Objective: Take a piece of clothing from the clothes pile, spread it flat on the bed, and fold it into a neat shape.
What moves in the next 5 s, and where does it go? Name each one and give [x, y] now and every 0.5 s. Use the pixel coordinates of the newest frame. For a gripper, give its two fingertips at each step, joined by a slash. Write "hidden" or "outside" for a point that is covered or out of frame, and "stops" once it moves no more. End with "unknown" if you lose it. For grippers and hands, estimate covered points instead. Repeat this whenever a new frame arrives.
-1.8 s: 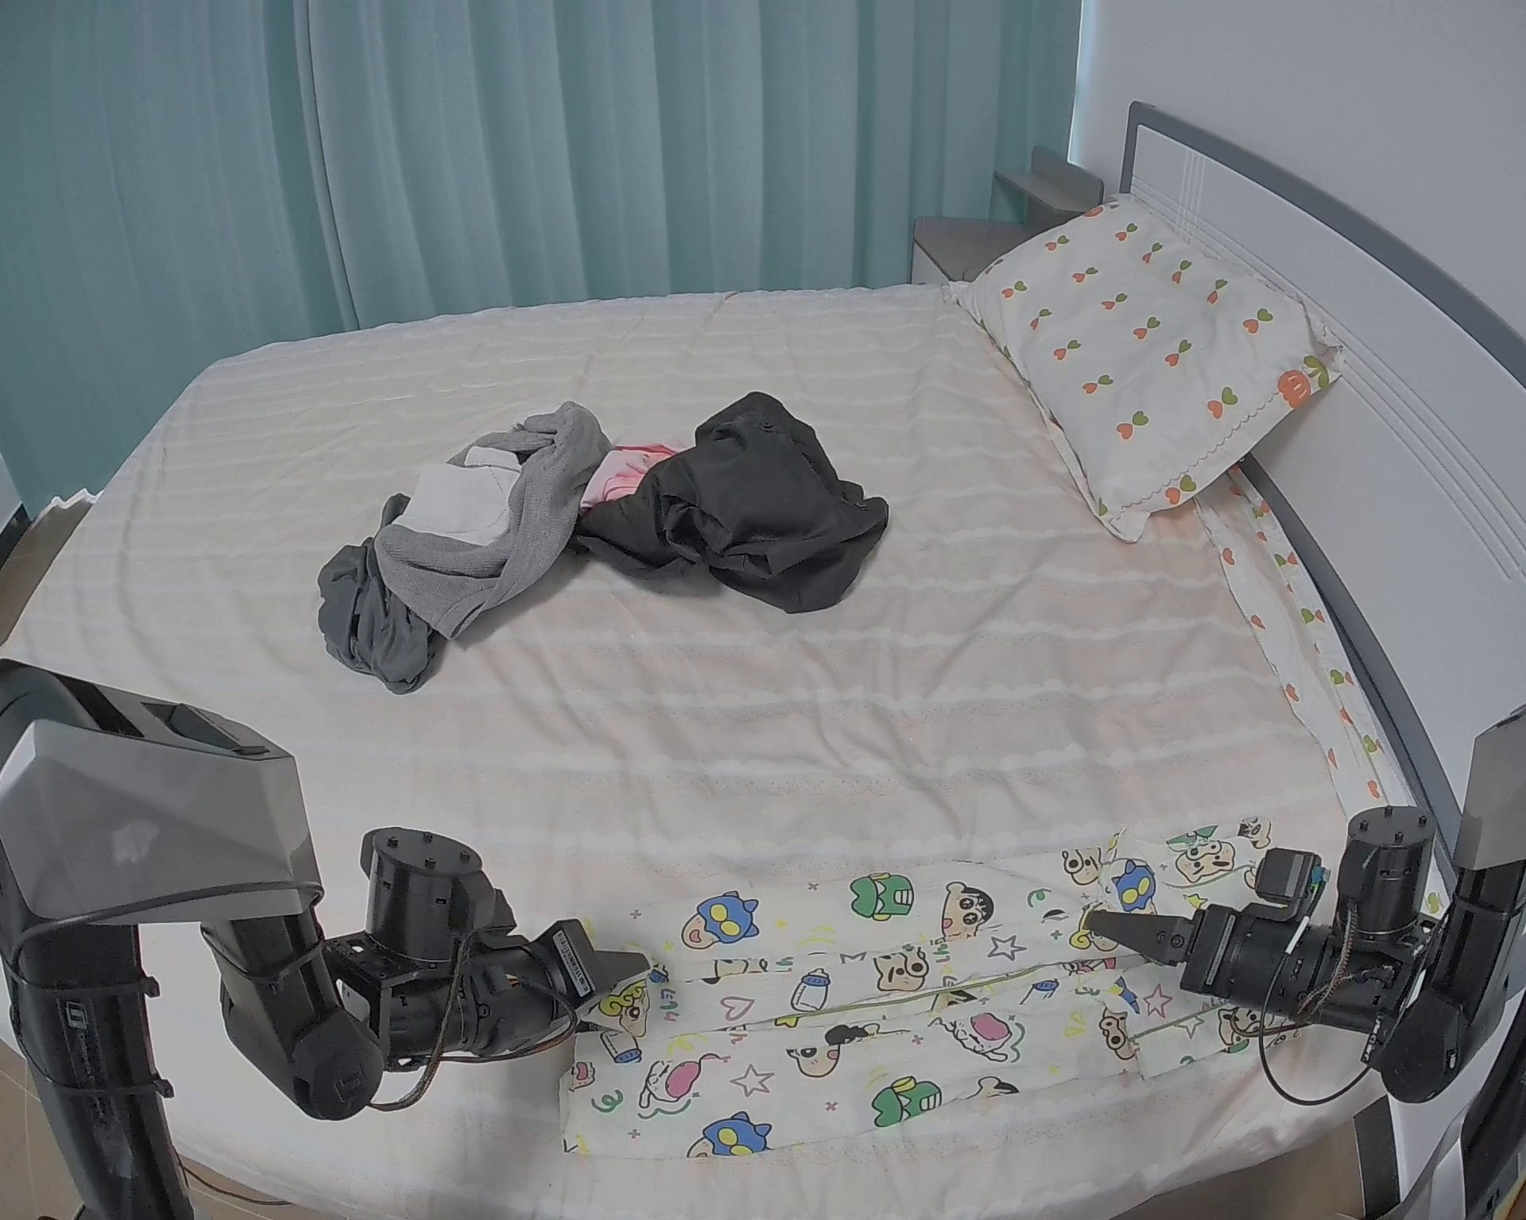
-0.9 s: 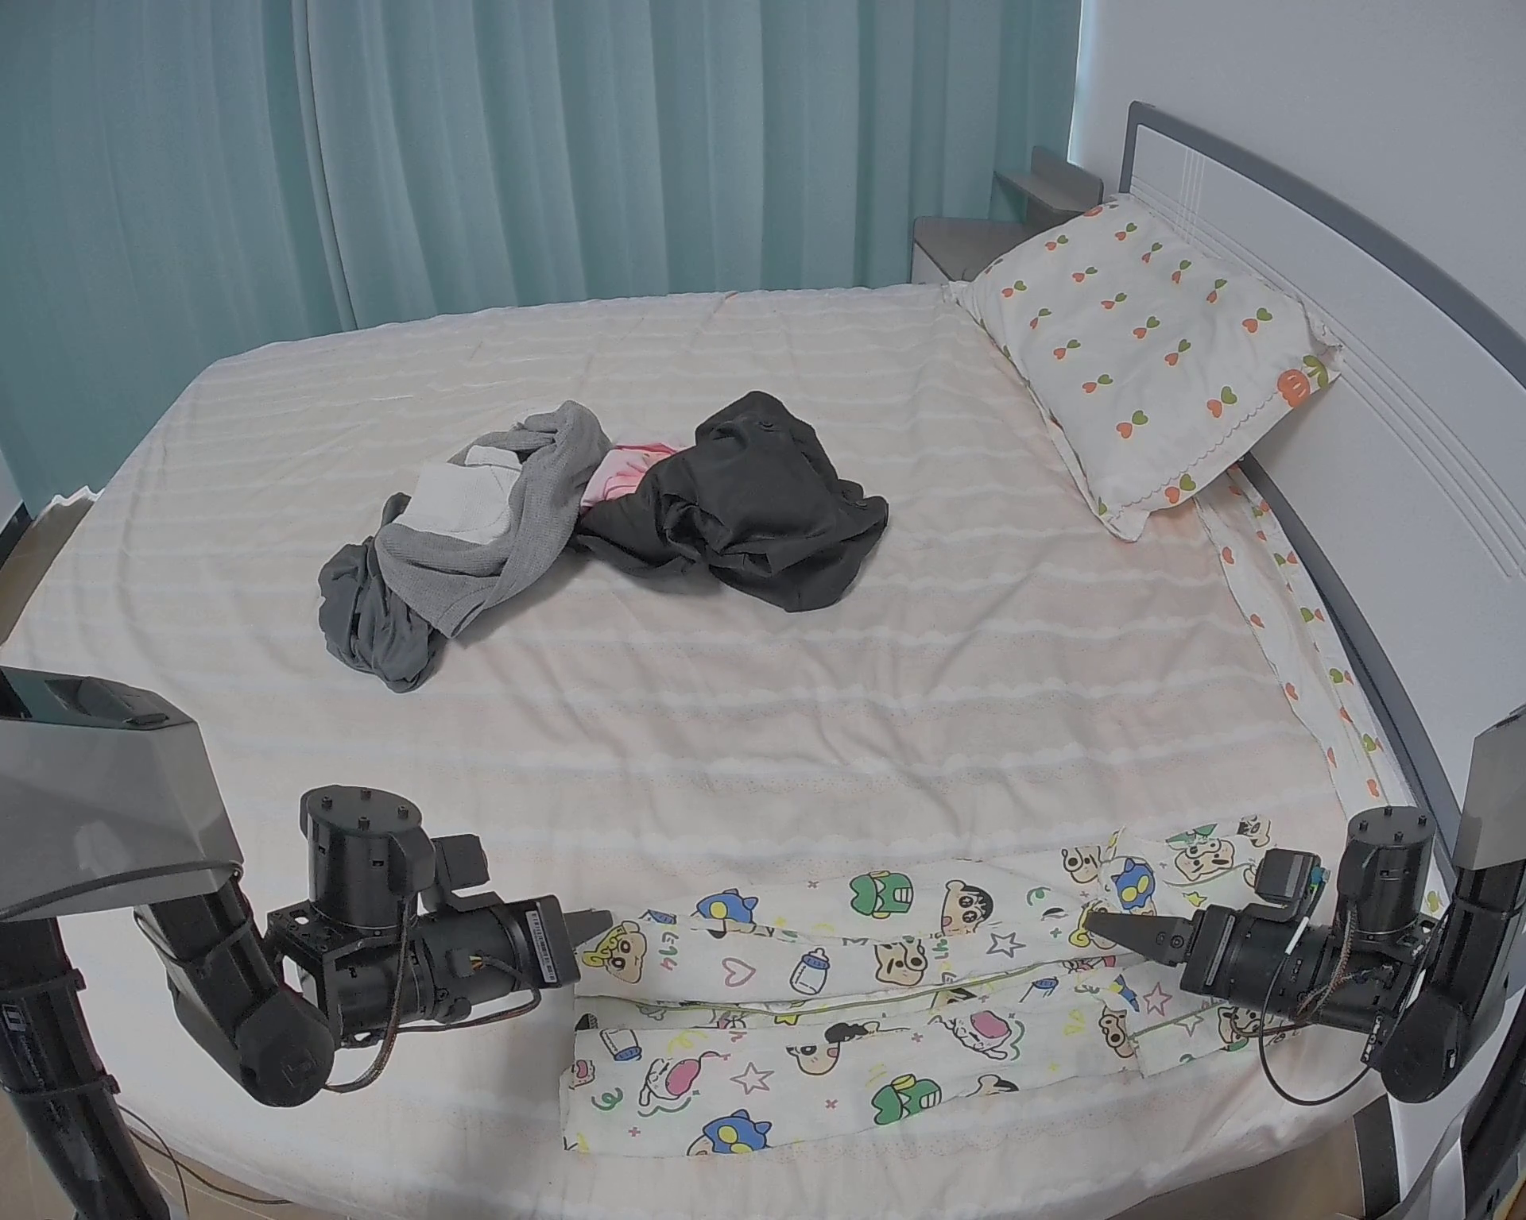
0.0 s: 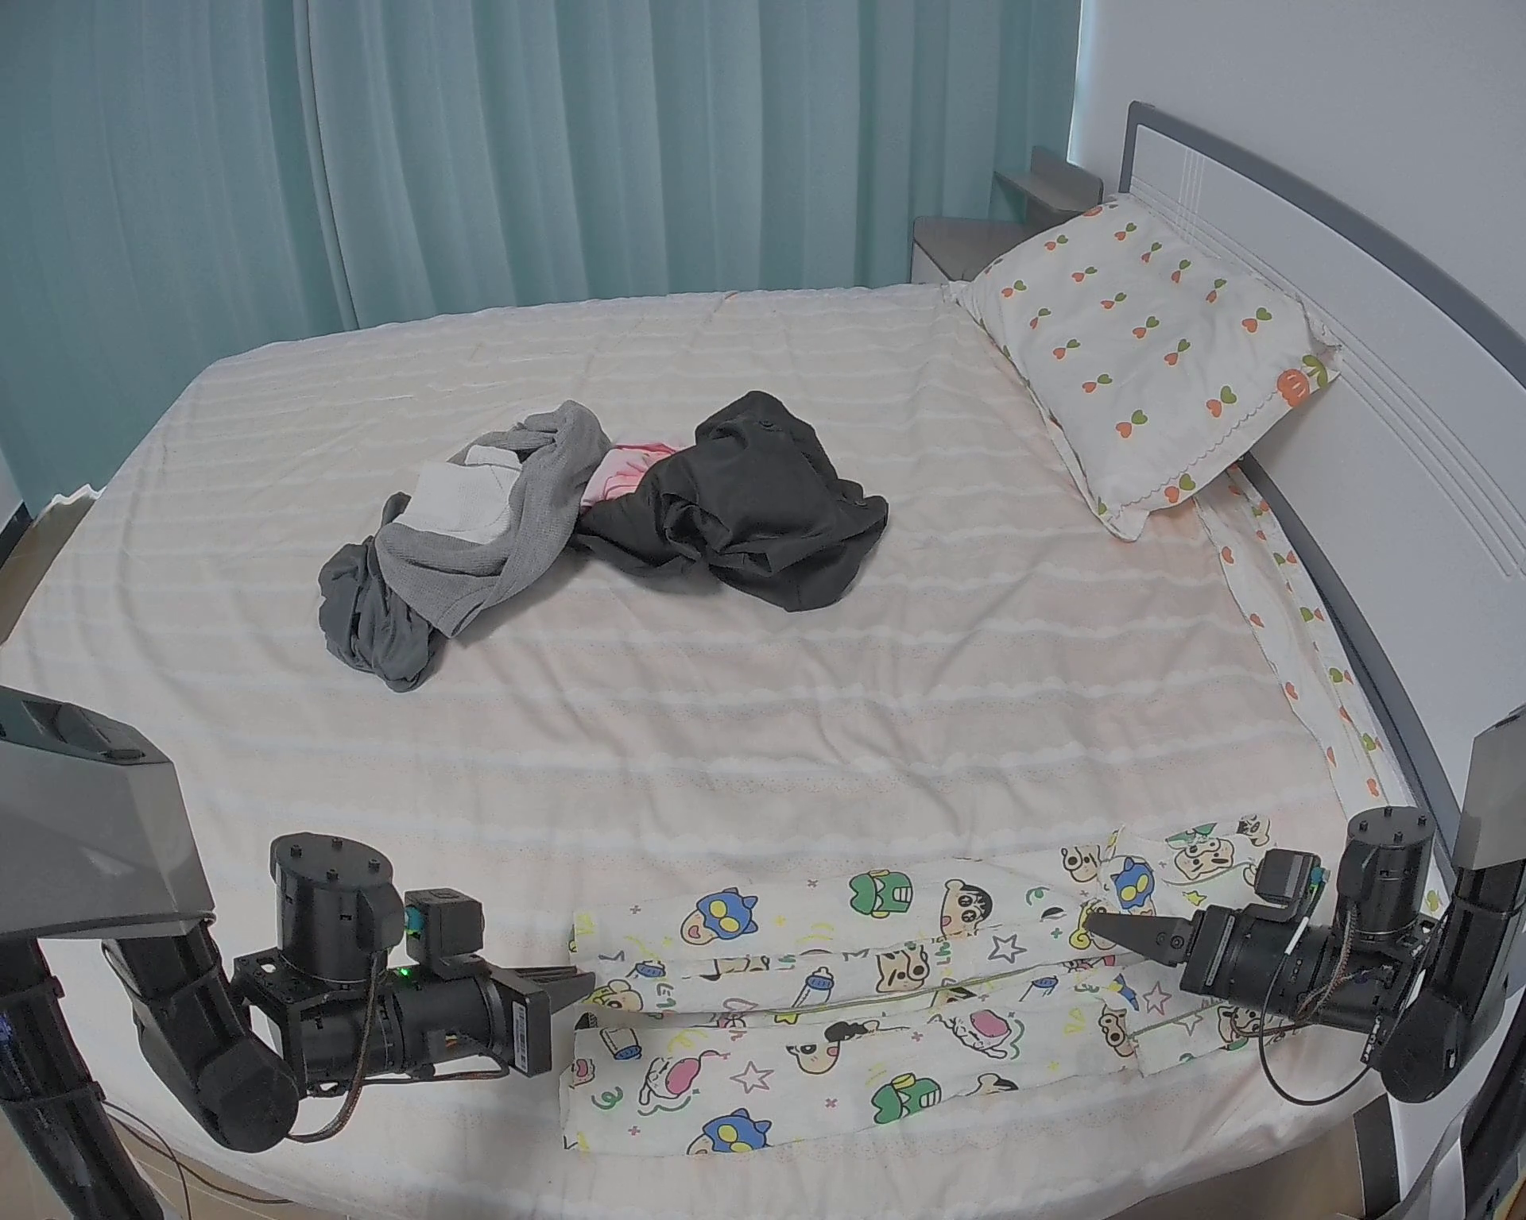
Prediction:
robot's left gripper: [585, 975]/[590, 977] [581, 1015]/[585, 1018] [567, 957]/[572, 960] [580, 915]/[584, 919] [580, 955]/[584, 960] [589, 1015]/[593, 1020] [563, 1029]/[608, 1087] [501, 964]/[604, 1042] [527, 1029]/[631, 1028] [572, 1029]/[673, 1021] [593, 1024]/[687, 1015]

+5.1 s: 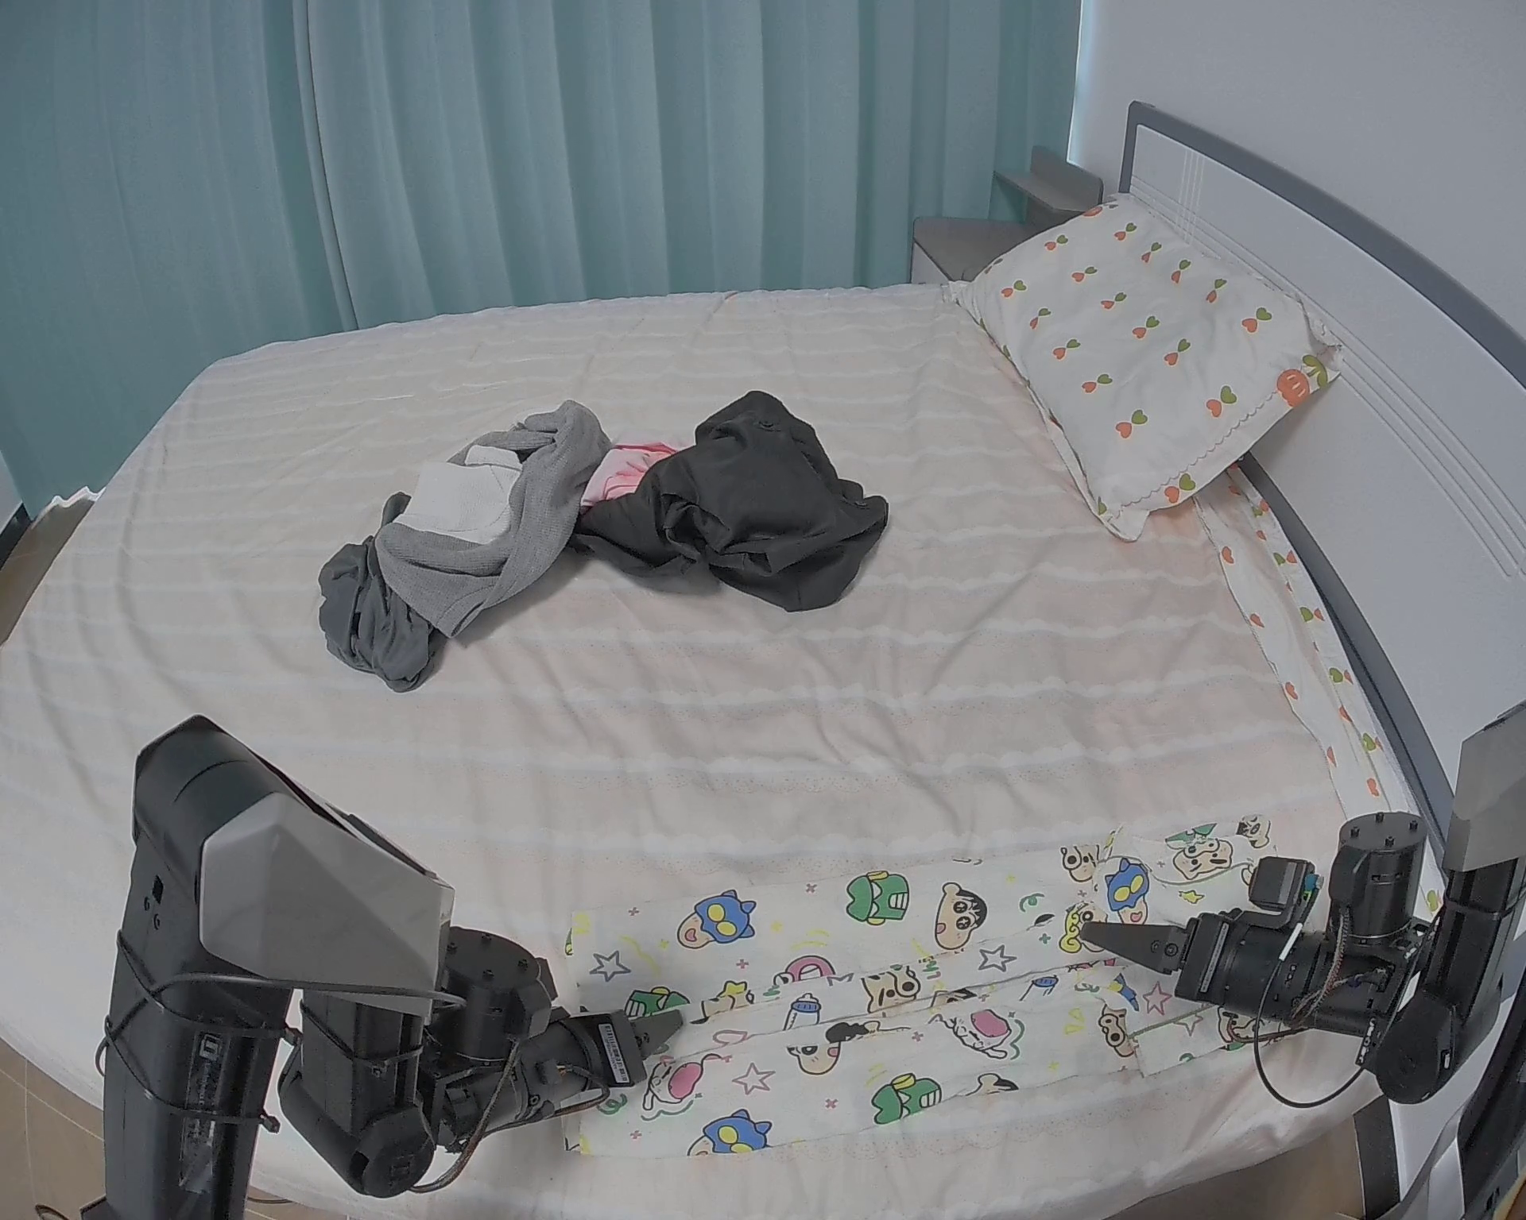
white cartoon-print shirt: [925, 994] [923, 994] [919, 994] [915, 994] [912, 992] [909, 990] [878, 988] [813, 986] [723, 980] [664, 974] [655, 968]
robot's left gripper: [608, 1025]/[675, 1017] [622, 1020]/[628, 1019] [580, 996]/[585, 995] [570, 984]/[575, 982] [560, 1012]/[654, 990] [627, 1002]/[658, 996] [585, 982]/[590, 981] [487, 953]/[491, 952] [340, 912]/[343, 910] [239, 869]/[241, 867] [358, 859]/[362, 857]
robot's right gripper: [1087, 929]/[1146, 947] [1098, 918]/[1154, 938] [1120, 883]/[1170, 913] [1123, 874]/[1172, 905] [1121, 880]/[1171, 909] [1120, 882]/[1170, 912] [1124, 875]/[1173, 905] [1126, 870]/[1175, 902] [1125, 873]/[1174, 904] stops

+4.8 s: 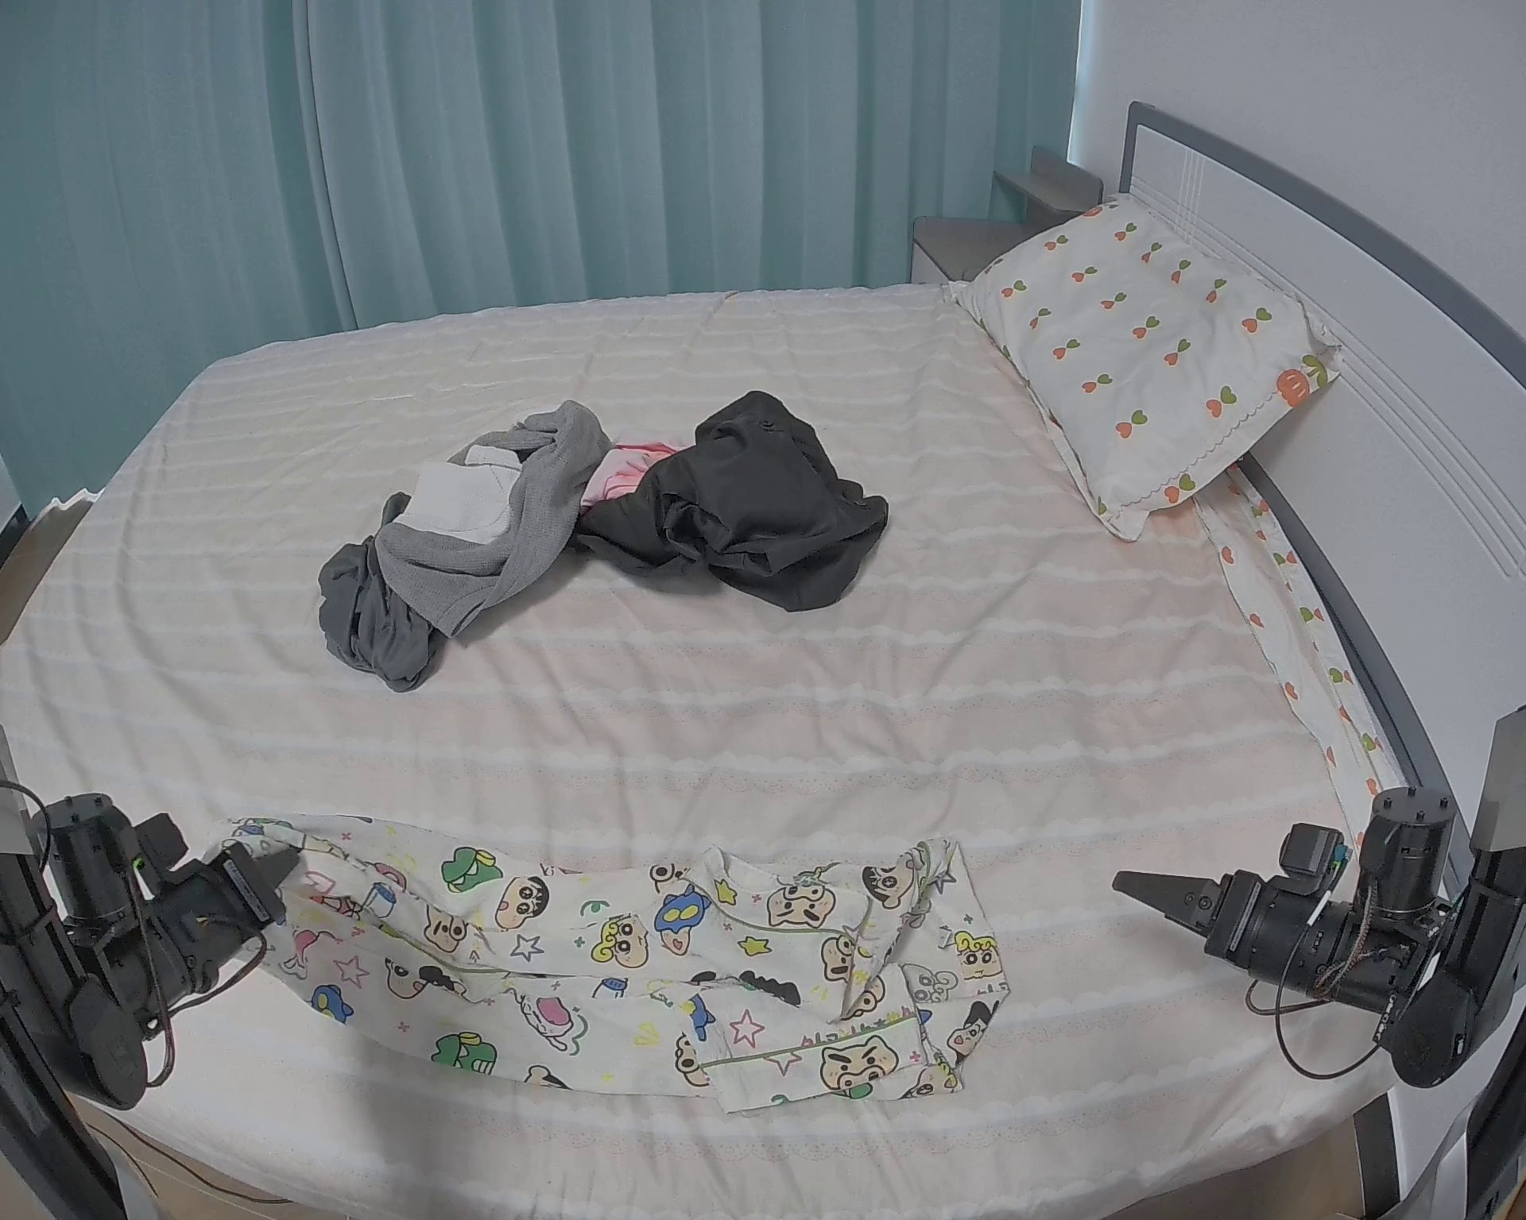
white cartoon-print shirt: [629, 970] [694, 966] [741, 965] [775, 965] [782, 966] [782, 967] [789, 968] [825, 969] [861, 971] [890, 973] [891, 977]
robot's left gripper: [289, 858]/[292, 855] [506, 874]/[511, 873] [752, 843]/[759, 842] [830, 862]/[879, 857] [768, 863]/[909, 846] [619, 874]/[756, 829] [530, 936]/[630, 865] [440, 912]/[486, 815] [414, 918]/[446, 816] [417, 925]/[452, 824] [423, 931]/[459, 832]
robot's right gripper: [1120, 880]/[1170, 911] [1118, 881]/[1168, 913] [1115, 887]/[1165, 917] [1112, 889]/[1164, 919] [1113, 890]/[1164, 920] [1111, 890]/[1163, 919] [1027, 858]/[1111, 869] [924, 816]/[1051, 797] [862, 796]/[997, 742] [883, 867]/[1002, 792] [883, 888]/[989, 806]

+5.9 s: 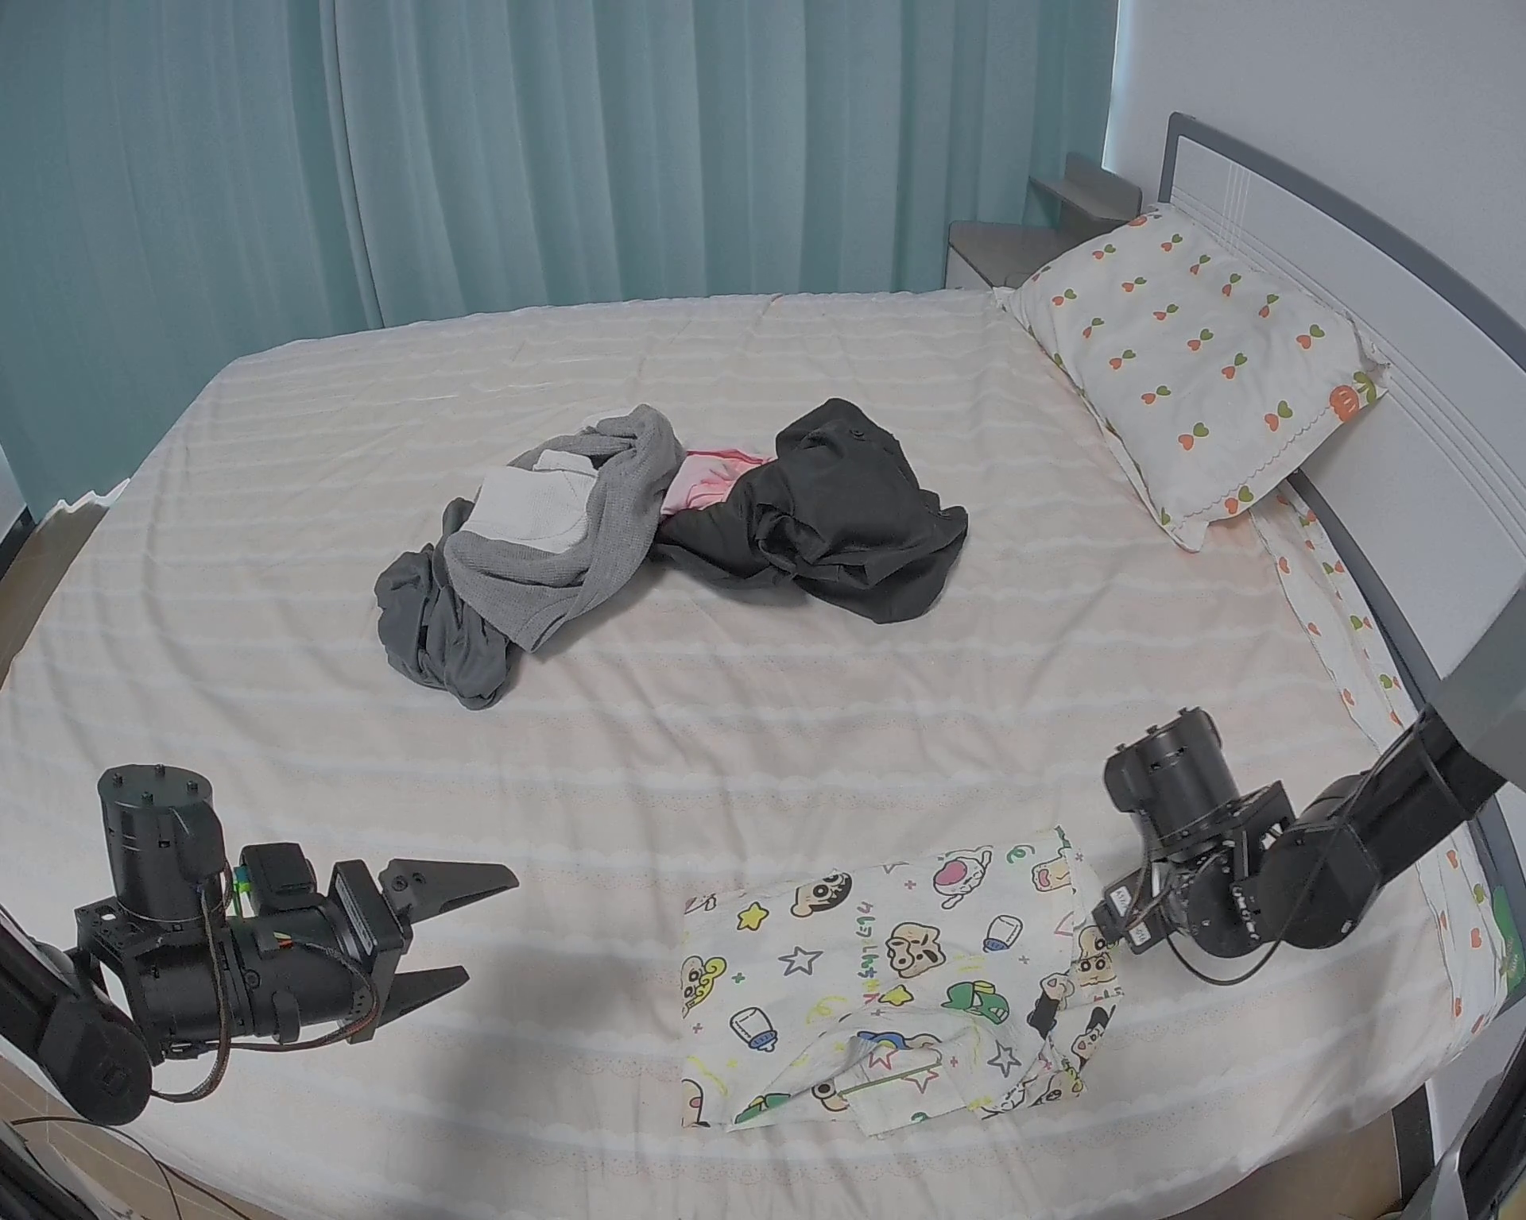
white cartoon-print shirt: [894, 984] [894, 984] [894, 984] [894, 984] [893, 976] [886, 933] [862, 925] [845, 928] [836, 934] stops
robot's left gripper: [463, 970]/[509, 879] [498, 1007]/[556, 926] [532, 1043]/[608, 974] [552, 1054]/[636, 992] stops
robot's right gripper: [1110, 901]/[1215, 831] [1089, 874]/[1199, 839] [1050, 979]/[1130, 966] [1054, 1012]/[1129, 997] [1048, 1025]/[1125, 1009] [1041, 1026]/[1117, 1010] [1008, 965]/[1084, 957] [962, 999]/[1045, 982] [892, 1010]/[978, 986] [921, 1001]/[930, 998] [982, 1019]/[987, 1018]

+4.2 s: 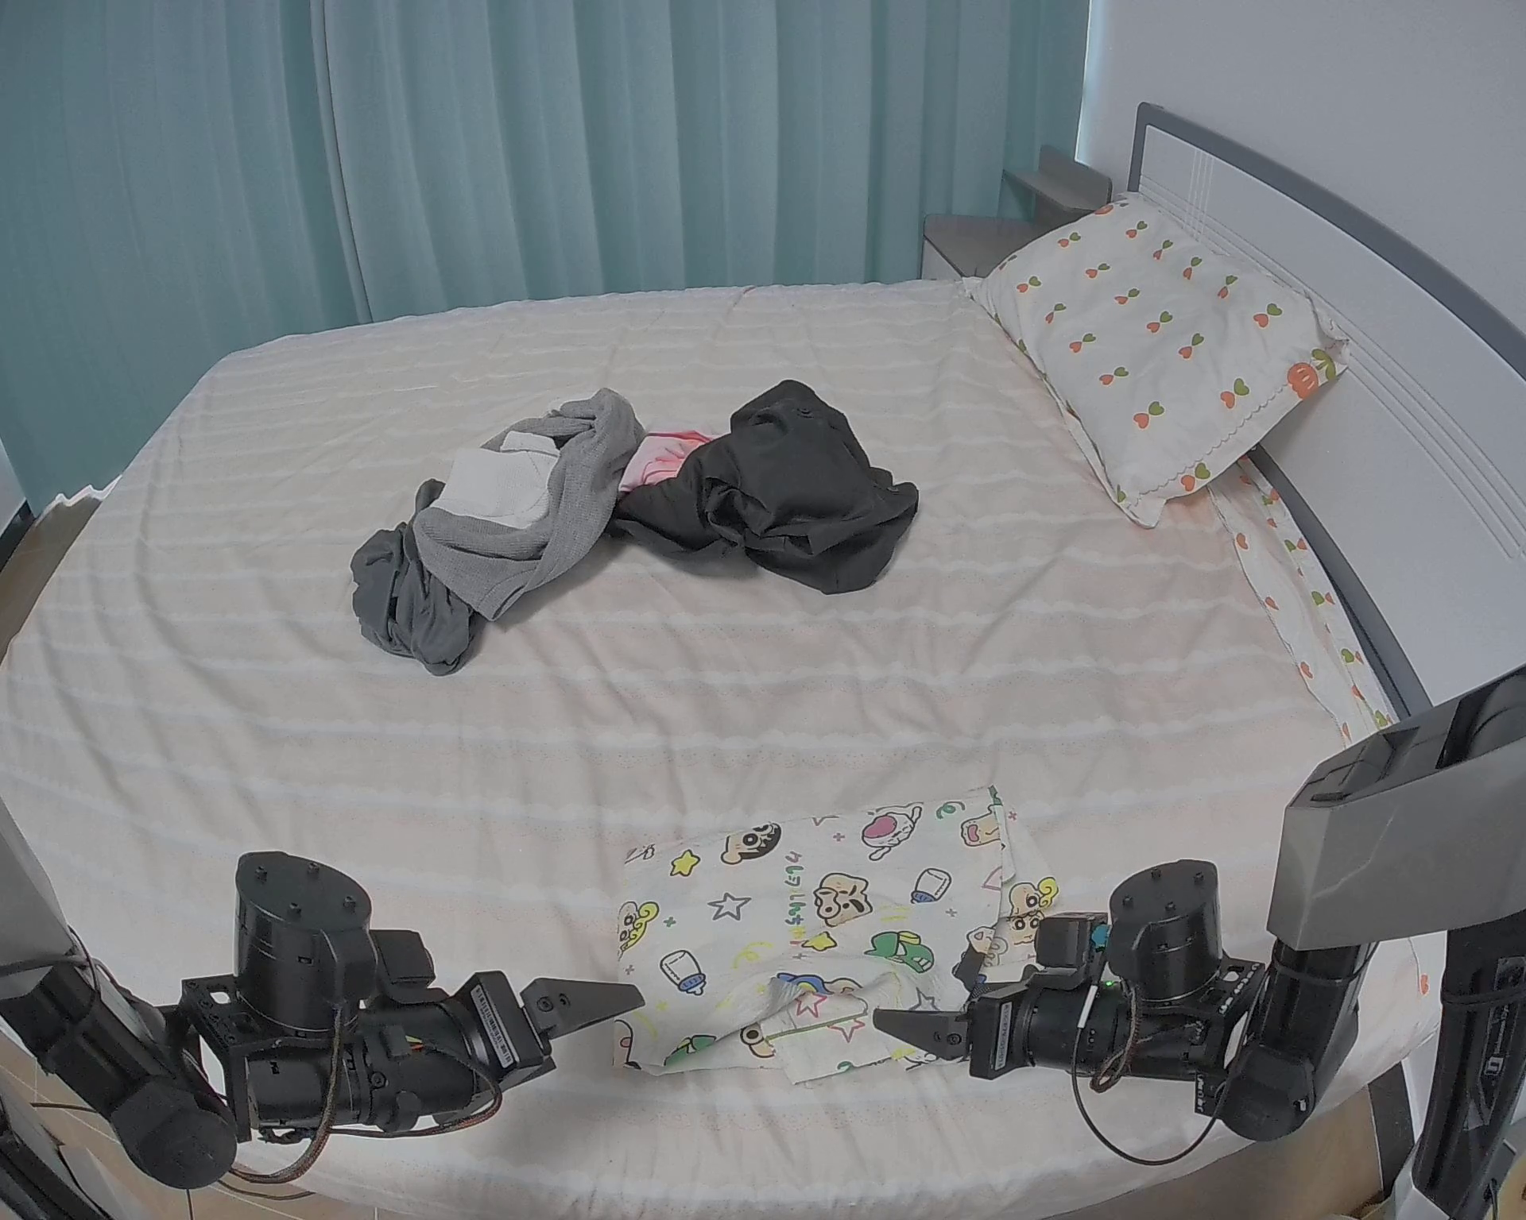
robot's left gripper: [551, 1060]/[636, 998] [550, 1060]/[635, 998] [549, 1060]/[634, 998] [548, 1060]/[632, 998] [557, 1004]/[643, 944] [608, 980]/[701, 939] [650, 959]/[738, 918] [628, 956]/[717, 920] [613, 951]/[703, 924] [673, 959]/[738, 936] [708, 951]/[713, 949]
robot's right gripper: [879, 1014]/[964, 991] [938, 1008]/[943, 1007] [1012, 1027]/[1016, 1025] [1013, 1033]/[1036, 1025] [1010, 959]/[1086, 944] [975, 934]/[1045, 932] [958, 953]/[1026, 954] [973, 927]/[1041, 932] [954, 935]/[1024, 940] [924, 942]/[963, 944] [940, 930]/[943, 931]

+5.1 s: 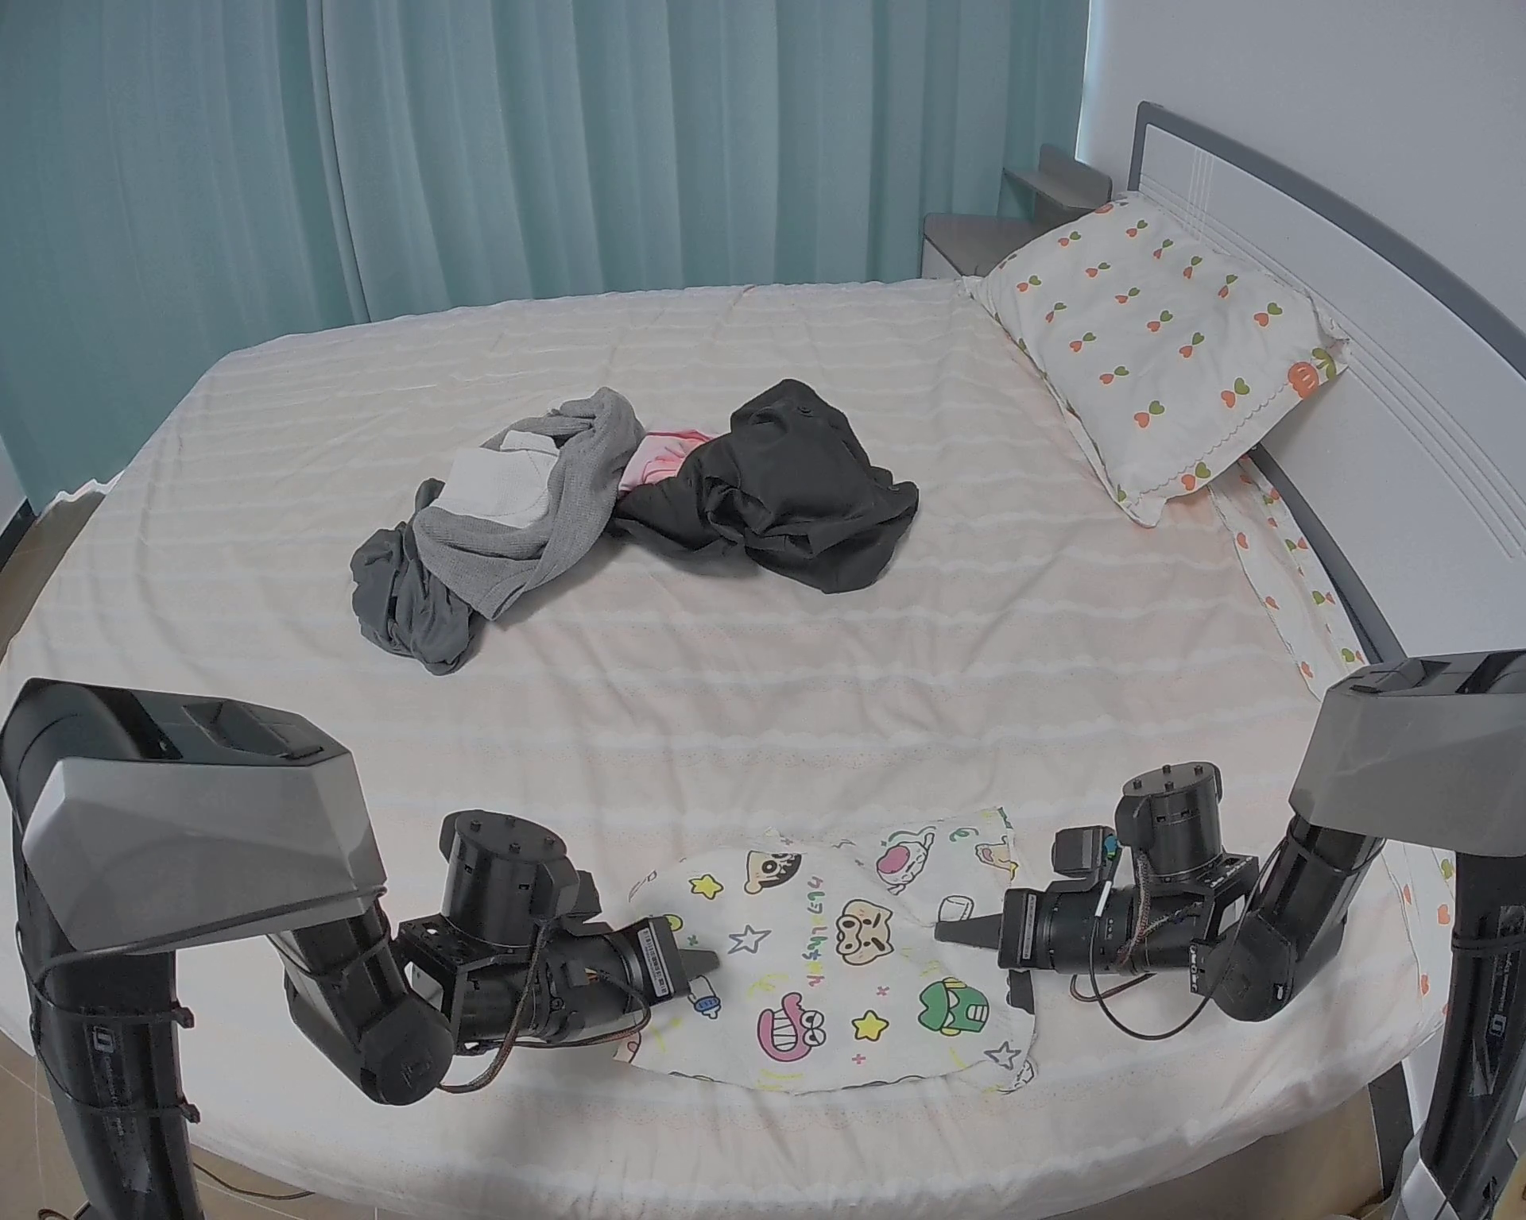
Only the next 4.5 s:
white cartoon-print shirt: [835, 953] [830, 953] [815, 958] [799, 965] [792, 975] stops
robot's left gripper: [707, 959]/[713, 957] [702, 945]/[707, 943] [686, 949]/[692, 946] [669, 961]/[675, 959] [651, 967]/[657, 965] [620, 987]/[679, 963] [505, 975]/[590, 932] [352, 890]/[421, 838] [191, 892]/[258, 863] [60, 939]/[129, 958]
robot's right gripper: [940, 930]/[943, 931] [937, 928]/[941, 929] [927, 931]/[931, 931] [909, 937]/[913, 937] [905, 941]/[909, 941] [877, 945]/[937, 945] [940, 912]/[1019, 918] [1120, 794]/[1198, 815] [1338, 775]/[1415, 786] [1480, 916]/outside

